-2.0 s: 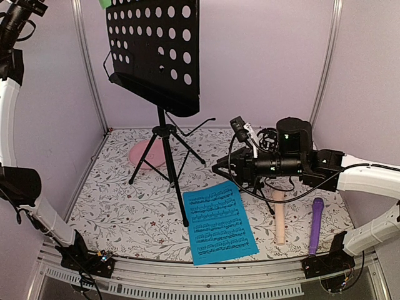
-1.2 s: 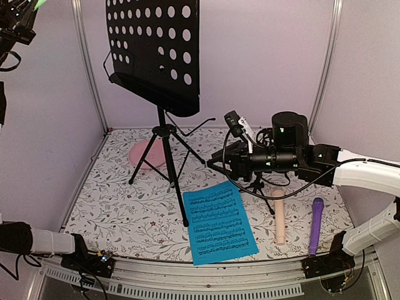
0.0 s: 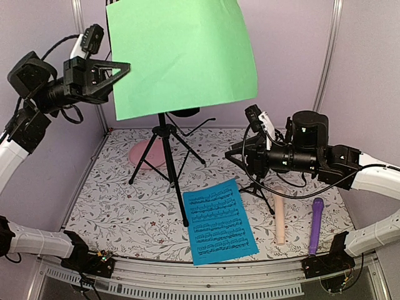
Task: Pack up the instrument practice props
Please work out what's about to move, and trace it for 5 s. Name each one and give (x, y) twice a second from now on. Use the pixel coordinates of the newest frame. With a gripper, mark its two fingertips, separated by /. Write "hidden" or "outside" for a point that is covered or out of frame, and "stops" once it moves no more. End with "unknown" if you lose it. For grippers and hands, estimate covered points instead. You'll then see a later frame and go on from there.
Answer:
green paper sheet: (181, 55) (218, 116) (208, 178) (198, 211) (215, 214) (227, 217) (227, 226) (226, 218) (223, 219) stops
blue sheet music: (219, 223) (219, 223) (219, 223) (219, 223) (219, 223) (219, 223) (218, 222) (210, 222) stops
robot's left gripper: (130, 67)/(129, 67) (161, 138)/(161, 138) (180, 178)/(180, 178) (195, 193)/(195, 193) (222, 207)/(222, 207) (217, 195)/(217, 194) (201, 211)/(201, 211) (195, 208)/(195, 208) (189, 208)/(194, 207) (177, 201)/(193, 199) (155, 187)/(172, 187)
robot's right gripper: (226, 155)/(233, 148) (245, 137)/(256, 132) (285, 116)/(300, 113) (294, 112)/(309, 111) (283, 118)/(297, 116) (282, 120)/(297, 118) (283, 123)/(297, 121) (283, 124)/(297, 123) (280, 127)/(293, 126) (275, 129)/(289, 128) (247, 136)/(260, 131)

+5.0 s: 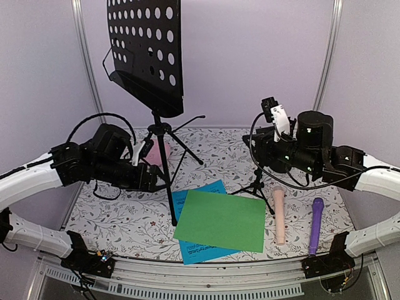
robot's left gripper: (153, 185)/(170, 185) (152, 186)/(170, 189) (162, 183)/(174, 185) (156, 182)/(162, 183) (133, 179)/(149, 181) (154, 174)/(170, 176) (166, 179)/(173, 180) (168, 178)/(174, 179) (168, 178)/(174, 178) (168, 178)/(173, 178) (165, 179)/(176, 180)
robot's right gripper: (244, 138)/(257, 132) (233, 145)/(245, 139) (239, 139)/(252, 134) (240, 140)/(252, 135) (217, 146)/(229, 139) (186, 141)/(195, 133) (173, 129)/(181, 129) (168, 128)/(173, 133) (168, 127)/(171, 132) (168, 127)/(169, 135) (166, 124)/(167, 138)

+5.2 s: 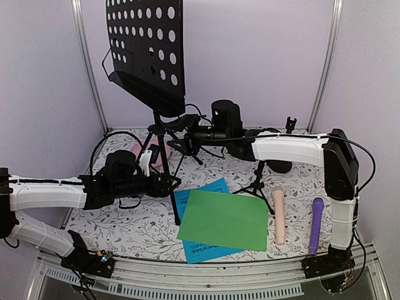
black perforated music stand: (154, 90) (154, 90) (154, 90) (154, 90) (154, 90) (152, 90) (150, 89) (148, 90) (147, 91) (146, 90) (150, 83)
robot's left gripper: (167, 179)/(181, 182) (170, 174)/(178, 176) (169, 174)/(176, 175) (170, 176)/(176, 177) (171, 175)/(177, 176) (156, 161)/(168, 162) (132, 138)/(152, 143) (139, 128)/(159, 133) (150, 123)/(162, 128) (150, 127)/(161, 133) (147, 125)/(161, 133)
robot's right gripper: (165, 126)/(169, 142) (170, 122)/(179, 131) (166, 118)/(176, 109) (152, 114)/(159, 104) (146, 105)/(148, 102) (144, 103)/(147, 100) (143, 102)/(146, 100) (141, 105)/(144, 103) (140, 105)/(143, 102) (139, 102)/(142, 100) (140, 90)/(143, 88)

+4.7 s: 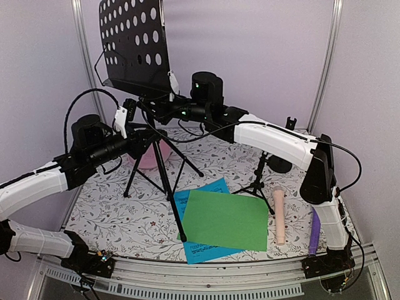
black perforated music stand: (146, 90) (152, 79) (159, 66) (161, 67) (162, 68) (162, 69) (167, 69) (176, 71) (197, 85) (202, 88) (201, 88)
robot's left gripper: (151, 128)/(159, 133) (141, 126)/(156, 135) (128, 126)/(147, 133) (148, 158)/(157, 170) (150, 196)/(160, 204) (167, 194)/(174, 202) (168, 190)/(169, 191) (157, 173)/(159, 176) (128, 172)/(130, 175) (137, 174)/(139, 177) (158, 177)/(160, 180)
robot's right gripper: (139, 101)/(142, 99) (141, 85)/(144, 83) (148, 64)/(151, 62) (154, 62)/(157, 61) (155, 62)/(159, 60) (155, 64)/(160, 63) (160, 63)/(164, 61) (175, 48)/(180, 48) (195, 83)/(198, 85) (198, 91)/(201, 92) (199, 96)/(203, 98)

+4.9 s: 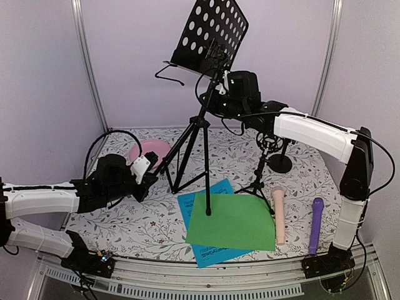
green paper sheet: (232, 222) (225, 223) (219, 224) stops
black perforated music stand: (202, 89) (196, 83) (187, 81) (180, 92) (175, 103) (161, 126) (173, 129) (186, 130) (194, 133) (195, 134) (200, 139)
blue sheet music: (217, 223) (213, 221) (209, 220) stops
robot's left gripper: (155, 178)/(158, 180) (162, 172)/(164, 174) (133, 174)/(135, 176) (134, 188)/(136, 191) (144, 203)/(146, 204) (135, 185)/(149, 188) (130, 169)/(147, 170) (132, 179)/(154, 178) (139, 189)/(161, 192) (147, 198)/(170, 204) (150, 195)/(171, 212)
robot's right gripper: (199, 98)/(203, 99) (198, 89)/(202, 91) (177, 93)/(181, 95) (169, 108)/(173, 110) (171, 123)/(175, 125) (163, 148)/(167, 150) (167, 145)/(171, 146) (182, 145)/(186, 147) (190, 152)/(194, 155) stops

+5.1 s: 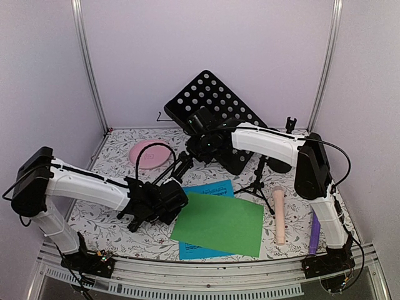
black perforated music stand: (202, 141) (207, 148) (207, 151) (206, 154) (204, 155) (202, 159) (205, 159) (209, 158) (211, 157) stops
robot's left gripper: (150, 191)/(171, 208) (155, 176)/(174, 195) (161, 177)/(179, 188) (169, 190)/(188, 200) (165, 198)/(171, 202) (162, 200)/(169, 205) (168, 194)/(175, 199) (169, 187)/(176, 192) (171, 185)/(177, 191) (169, 182)/(182, 192) (159, 125)/(181, 134)
robot's right gripper: (191, 151)/(194, 155) (196, 156)/(200, 159) (198, 164)/(201, 167) (195, 162)/(199, 165) (191, 162)/(195, 165) (184, 158)/(193, 167) (182, 144)/(200, 160) (181, 121)/(200, 137) (187, 125)/(206, 139) (195, 117)/(215, 128) (206, 91)/(229, 94)

